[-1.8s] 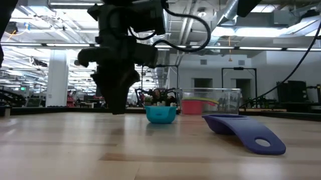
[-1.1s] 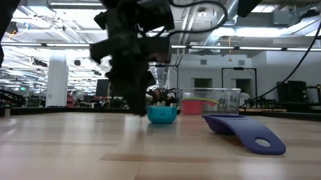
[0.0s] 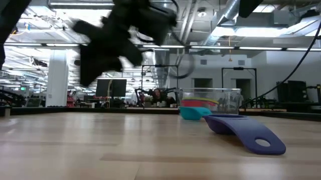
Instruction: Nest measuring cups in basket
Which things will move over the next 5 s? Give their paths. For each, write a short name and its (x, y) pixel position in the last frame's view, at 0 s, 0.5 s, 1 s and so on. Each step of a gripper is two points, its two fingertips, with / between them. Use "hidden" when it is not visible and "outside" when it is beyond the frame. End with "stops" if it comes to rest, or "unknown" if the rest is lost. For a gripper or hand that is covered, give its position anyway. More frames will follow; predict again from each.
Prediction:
orange measuring cup: hidden hidden hidden (26, 120) (65, 122) (104, 125) (119, 124) (116, 122) (168, 119) stops
robot's left gripper: (85, 88)/(78, 85) outside outside outside outside (51, 126)/(51, 126) (85, 109)/(85, 109) (68, 136)/(68, 136) (173, 97)/(173, 97) (168, 65)/(168, 65) (175, 140)/(175, 140)
robot's right gripper: (242, 18)/(245, 19) (242, 16)/(245, 18) (238, 20)/(241, 21) (235, 19)/(239, 21) (238, 18)/(242, 20) (242, 20)/(245, 21) (245, 20)/(248, 21) (246, 19)/(248, 21) (248, 18)/(249, 20) (254, 13)/(254, 14) (255, 12)/(254, 13)

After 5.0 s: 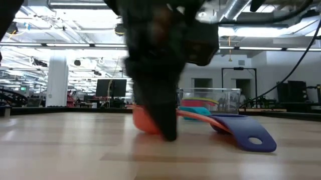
orange measuring cup: (169, 119) (207, 114) (210, 116) (210, 116) stops
purple measuring cup: (243, 130) (250, 120) (250, 120) (251, 120) stops
robot's left gripper: (175, 140)/(175, 140) (195, 107)/(195, 107) (220, 112)/(220, 112) (225, 115)/(225, 115) (241, 85)/(241, 85) (231, 125)/(231, 125) (228, 115)/(228, 115) (222, 113)/(222, 113) (217, 116)/(217, 116) (238, 101)/(239, 101) (226, 114)/(226, 114)
robot's right gripper: (255, 12)/(254, 13) (255, 12)/(255, 13) (256, 11)/(255, 13) (260, 9)/(259, 11) (263, 7)/(261, 9) (270, 3)/(268, 6) (269, 3)/(267, 6) stops

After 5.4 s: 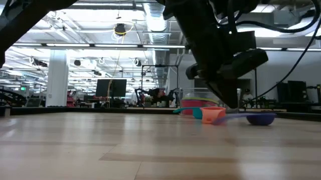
purple measuring cup: (252, 118) (278, 120) (278, 120) (278, 120) (277, 120) (277, 120) (277, 120) (277, 120) (277, 120) (277, 120) (266, 118)
robot's left gripper: (234, 106)/(234, 106) (249, 128)/(249, 128) (262, 121)/(262, 121) (273, 110)/(273, 110) (256, 102)/(256, 102) (152, 54)/(152, 54) (117, 47)/(117, 47) (87, 70)/(87, 70) (96, 70)/(96, 70) (97, 69)/(97, 69) (99, 69)/(99, 69)
robot's right gripper: (267, 3)/(266, 6) (268, 3)/(266, 6) (268, 2)/(266, 5) outside outside outside (247, 21)/(251, 22) (236, 51)/(239, 53) (258, 86)/(260, 88) (289, 110)/(291, 111) (309, 124)/(309, 124)

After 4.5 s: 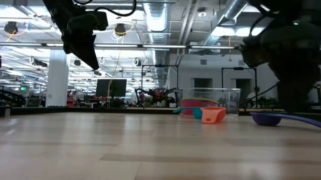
purple measuring cup: (277, 120) (266, 118) (254, 117) (244, 116) (241, 116) (246, 116) (251, 116) stops
robot's right gripper: (289, 110)/(291, 111) (309, 124)/(309, 124) (260, 118)/(261, 118) (249, 114)/(250, 114) (233, 109)/(233, 109) (239, 112)/(239, 112) (237, 109)/(237, 109) (218, 101)/(219, 101) (210, 111)/(210, 111) (223, 107)/(223, 107) (185, 112)/(185, 112)

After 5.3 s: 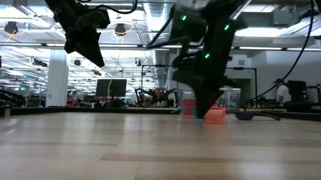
robot's right gripper: (202, 115)/(202, 115) (225, 103)/(225, 103) (204, 116)/(204, 115) (232, 112)/(233, 112) (221, 90)/(222, 90) (188, 20)/(188, 21) outside outside outside (238, 30)/(239, 30) (213, 62)/(214, 62)

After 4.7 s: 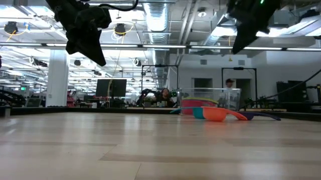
teal measuring cup: (197, 112) (197, 112) (197, 112) (197, 112) (197, 112) (197, 112) (197, 112) (197, 112) (201, 112) (209, 112) (217, 112)
orange measuring cup: (221, 114) (221, 114) (221, 114) (221, 114) (221, 114) (221, 114) (221, 114) (221, 114) (221, 114) (233, 114) (248, 115)
robot's left gripper: (104, 66)/(104, 66) (108, 64)/(108, 64) (117, 61)/(117, 61) (128, 56)/(128, 56) (163, 75)/(163, 75) (179, 98)/(179, 98) (171, 107)/(171, 107) (172, 107)/(172, 107) (174, 116)/(174, 116) (194, 118)/(194, 118) (218, 97)/(218, 97)
robot's right gripper: (231, 53)/(232, 53) (209, 65)/(209, 65) (203, 61)/(203, 61) (201, 74)/(202, 75) (213, 34)/(213, 34) (235, 2)/(235, 3) (240, 7)/(240, 8) (238, 9)/(238, 10) stops

